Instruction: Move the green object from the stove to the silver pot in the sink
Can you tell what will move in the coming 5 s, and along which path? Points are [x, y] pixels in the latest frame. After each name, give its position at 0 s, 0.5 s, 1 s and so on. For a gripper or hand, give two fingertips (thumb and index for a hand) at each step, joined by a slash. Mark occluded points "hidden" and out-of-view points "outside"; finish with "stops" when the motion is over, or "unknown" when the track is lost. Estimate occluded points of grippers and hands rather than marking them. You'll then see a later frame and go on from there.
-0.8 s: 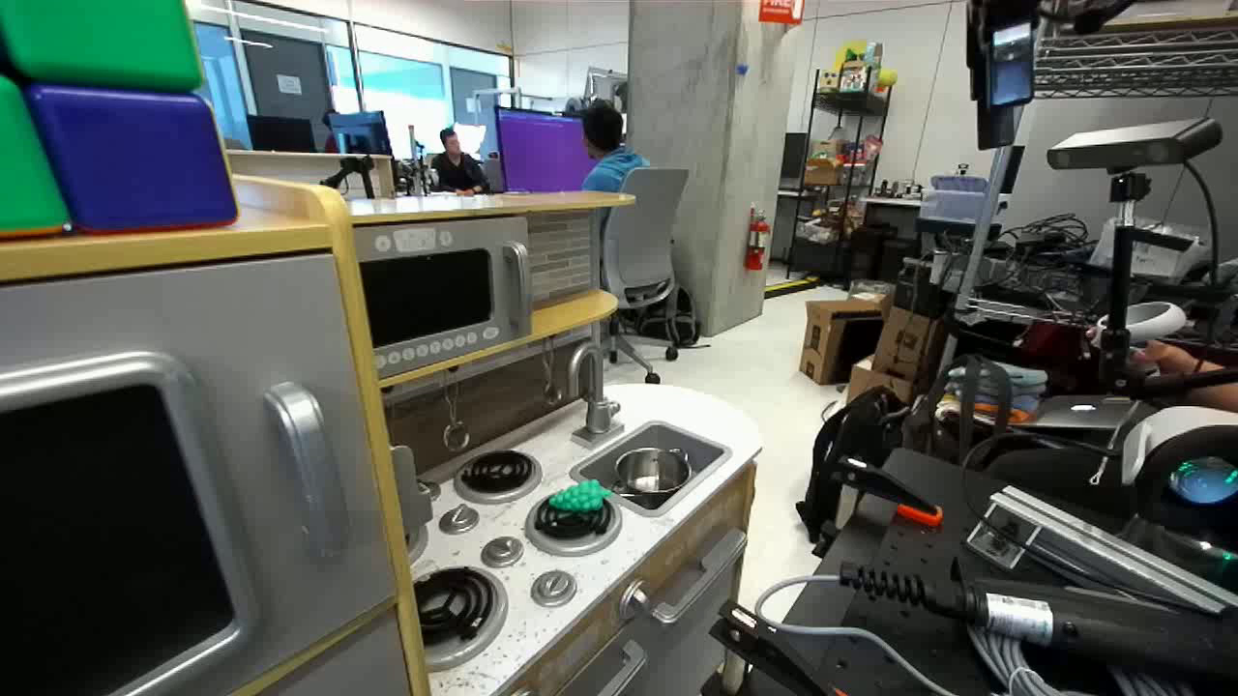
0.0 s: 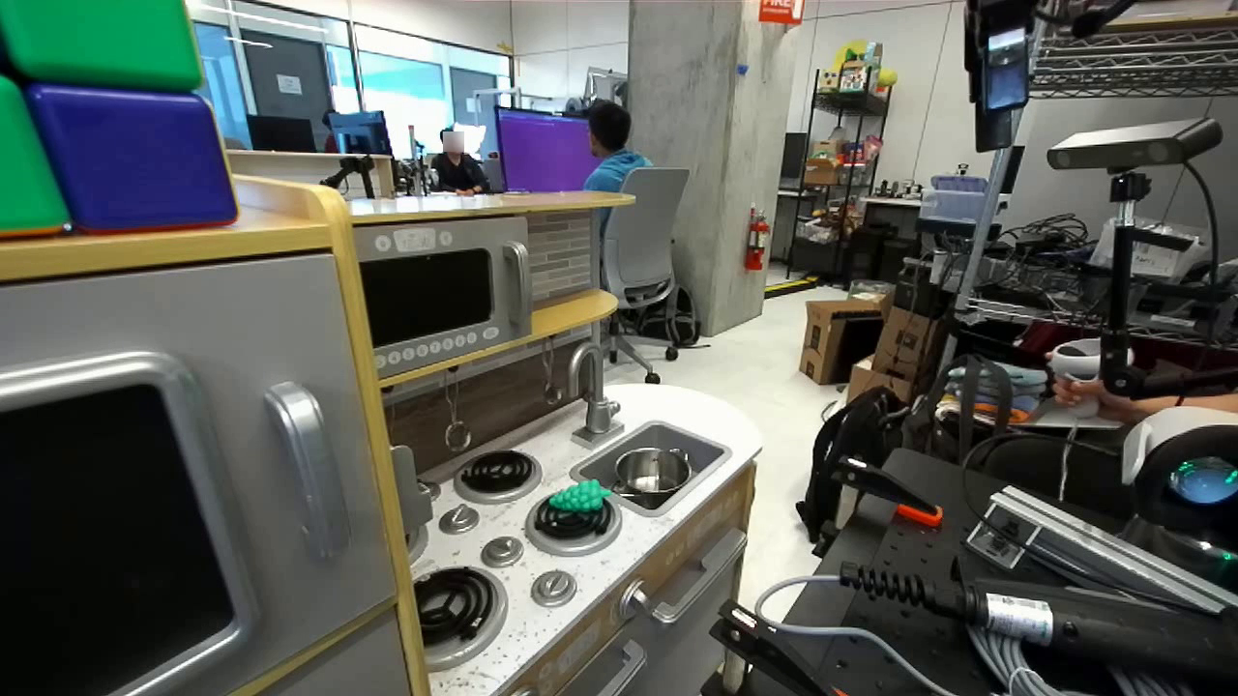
human hand: [1074, 381]/[1052, 389] [1107, 369]/[1089, 379] [1141, 358]/[1126, 369] [1107, 388]/[1088, 401] [1072, 418]/[1050, 433] [1046, 438]/[1021, 454] [1054, 417]/[1027, 433] [1069, 399]/[1040, 415] [1063, 418]/[1035, 431] [1035, 480]/[1010, 494] [1036, 495]/[1012, 508]
gripper: [996, 148]/[1006, 114] [825, 169]/[797, 162] [767, 189]/[731, 196] [760, 189]/[758, 199] [745, 198]/[763, 211] [698, 210]/[704, 234] [658, 316]/[663, 346] [651, 337]/[651, 367] [630, 352]/[632, 383] [593, 402]/[589, 439] [589, 447]/[578, 485]

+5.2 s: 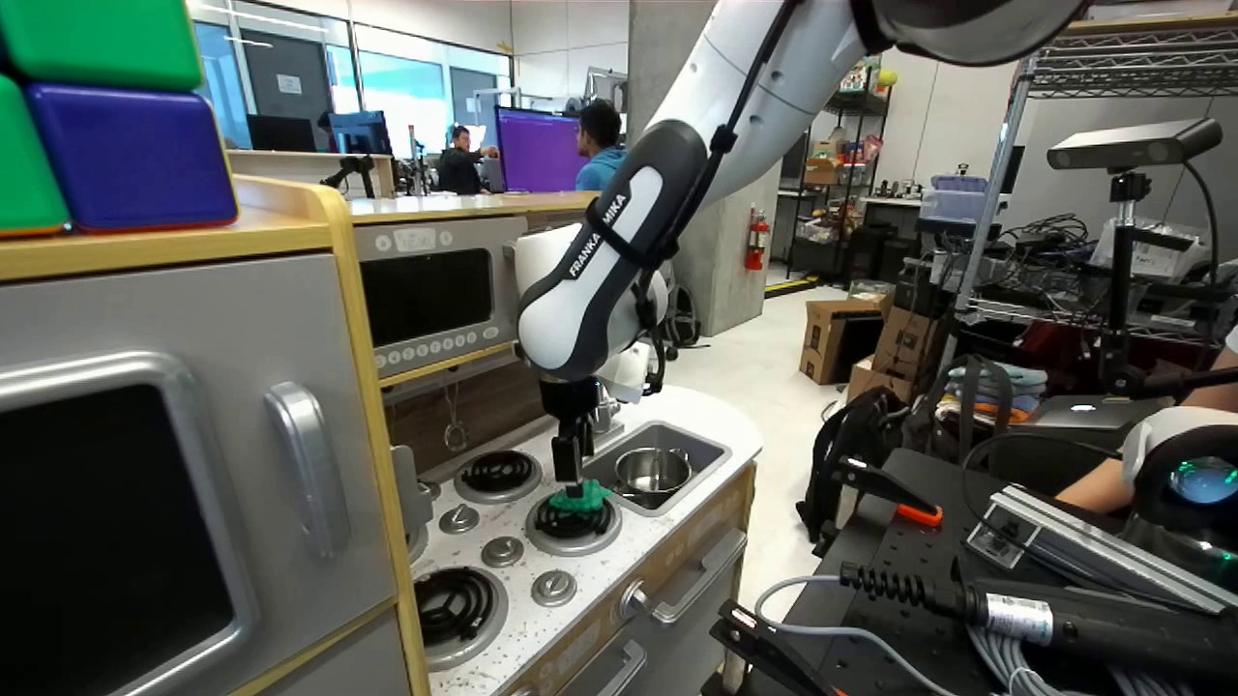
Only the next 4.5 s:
green toy grapes: [578, 497] [578, 497] [578, 497] [583, 496] [625, 452] [650, 438] [649, 446] [660, 443] stops
human hand: [1037, 501]/[1014, 514] [1060, 508]/[1035, 522] [1066, 508]/[1043, 522] [1098, 455]/[1073, 461] [1141, 435]/[1122, 449] [1080, 460]/[1058, 481] [1084, 460]/[1061, 481] [1076, 459]/[1051, 480] [1055, 468]/[1033, 488] [1034, 477]/[1014, 496]
gripper: [587, 456]/[577, 494] [589, 470]/[579, 508] [596, 494]/[589, 521] [594, 497]/[590, 515] [637, 454]/[631, 469] [660, 442]/[650, 454] [656, 452]/[638, 460] [671, 449]/[651, 455] [678, 441]/[655, 444] [676, 440]/[653, 443]

